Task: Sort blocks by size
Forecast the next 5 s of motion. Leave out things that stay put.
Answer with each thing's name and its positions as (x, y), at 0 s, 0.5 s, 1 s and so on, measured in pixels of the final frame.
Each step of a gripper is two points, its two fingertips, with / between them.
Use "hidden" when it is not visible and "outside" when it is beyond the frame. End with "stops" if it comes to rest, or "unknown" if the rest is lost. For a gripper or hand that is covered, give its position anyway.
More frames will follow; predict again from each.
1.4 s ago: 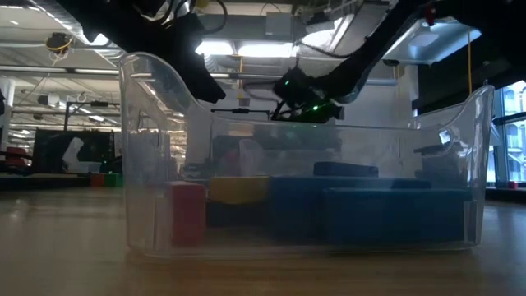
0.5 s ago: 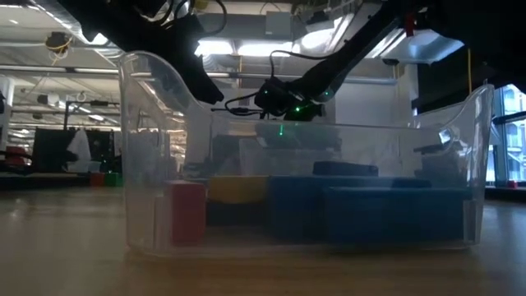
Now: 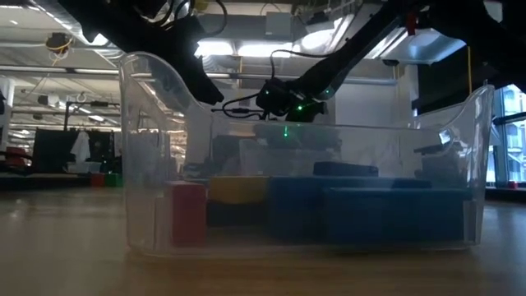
long green block: hidden hidden hidden (275, 66) (286, 120) (272, 164) (251, 175) stops
robot's left gripper: (216, 101)/(221, 99) (216, 100)/(221, 99) (216, 100)/(220, 100) (213, 105)/(216, 105) (212, 105)/(217, 105) (210, 108)/(215, 107) (195, 113)/(204, 112) (211, 103)/(221, 105) (247, 144)/(255, 145) (246, 169)/(253, 170) (243, 184)/(248, 187)
robot's right gripper: (268, 182)/(273, 182) (272, 177)/(275, 176) (275, 136)/(276, 136) (294, 66)/(293, 69) (334, 59)/(327, 68) (340, 82)/(324, 105) (364, 88)/(349, 100) (354, 117)/(351, 124) (350, 123)/(349, 127) stops

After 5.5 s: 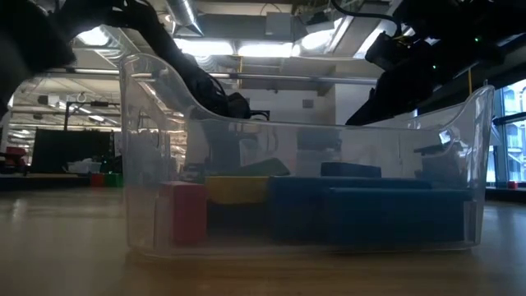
long yellow block: hidden (260, 115) (270, 65) (282, 30) (284, 116) (285, 162) stops
robot's left gripper: (240, 185)/(242, 186) (244, 133)/(246, 133) (252, 73)/(253, 67) (254, 37)/(251, 21) (268, 69)/(263, 48) (257, 44)/(251, 12) (185, 78)/(192, 80) (140, 129)/(147, 134) (125, 157)/(129, 164) (116, 170)/(118, 177) (115, 177)/(114, 181)
robot's right gripper: (349, 124)/(348, 126) (349, 125)/(348, 126) (347, 116)/(345, 117) (349, 97)/(345, 106) (356, 93)/(349, 106) (360, 100)/(353, 112) (360, 102)/(353, 112) (360, 108)/(354, 116) (359, 107)/(353, 116) (357, 106)/(352, 115) (353, 100)/(349, 110)

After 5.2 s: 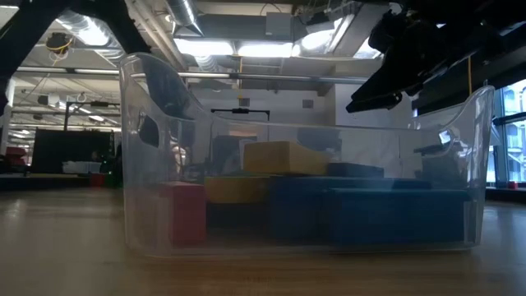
small green block: (116, 179) (125, 169) (148, 138) (115, 93) (8, 72) hidden hidden hidden hidden hidden hidden
robot's left gripper: (115, 177)/(115, 179) (121, 167)/(121, 168) (143, 136)/(143, 137) (134, 94)/(133, 93) outside outside outside (128, 95)/(137, 95) (123, 140)/(131, 144) (116, 157)/(119, 160) (102, 163)/(102, 163)

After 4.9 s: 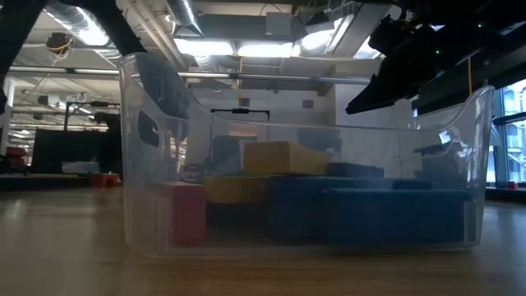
small red block: (104, 179) (111, 180) (117, 181) (120, 181) (120, 181) (121, 181) (122, 181) (139, 149) (161, 109) hidden hidden
robot's left gripper: (106, 162)/(106, 162) (109, 169)/(110, 169) (126, 166)/(126, 166) (146, 143)/(146, 143) (135, 143)/(146, 150) (119, 171)/(135, 177) (120, 174)/(132, 178) (125, 172)/(133, 176) (157, 124)/(164, 123) (130, 54)/(128, 36) outside

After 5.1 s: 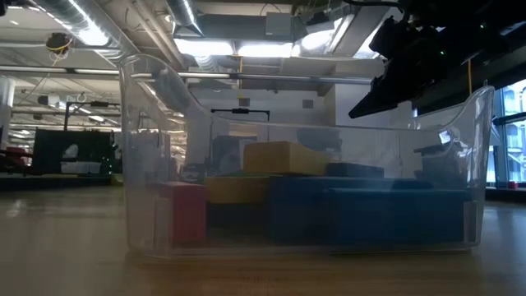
robot's left gripper: outside outside (7, 70)/(7, 38) (139, 102)/(152, 94) (167, 121)/(180, 122) (152, 153)/(166, 158) (149, 157)/(164, 162) (136, 162)/(151, 168) (137, 164)/(149, 170) (130, 172)/(141, 178) (135, 172)/(143, 176)
robot's right gripper: (356, 111)/(351, 116) (356, 111)/(351, 116) (356, 111)/(351, 116) (357, 112)/(352, 117) (351, 104)/(345, 107) (350, 104)/(344, 106) (350, 104)/(344, 106) (351, 105)/(345, 106) (351, 105)/(345, 106) (349, 102)/(343, 103) (347, 99)/(341, 101)

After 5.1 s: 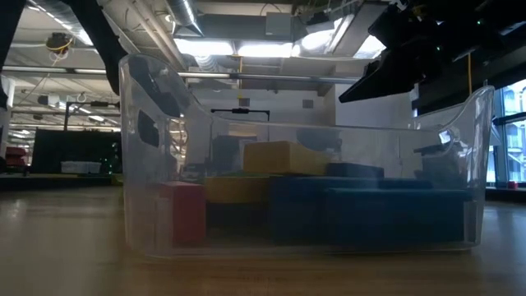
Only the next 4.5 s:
small yellow block: (122, 178) hidden hidden hidden hidden hidden (67, 51) hidden hidden hidden
robot's left gripper: (135, 172)/(142, 176) (136, 172)/(138, 173) (148, 169)/(150, 170) (170, 146)/(171, 147) (186, 112)/(188, 112) (154, 68)/(155, 65) (25, 8)/(22, 0) outside outside (71, 45)/(54, 19)
robot's right gripper: (347, 99)/(341, 101) (347, 99)/(341, 101) (347, 99)/(341, 101) (347, 99)/(341, 101) (347, 98)/(341, 101) (348, 96)/(342, 101) (352, 95)/(343, 101) (352, 95)/(345, 104) (353, 96)/(347, 106) (349, 83)/(342, 94)

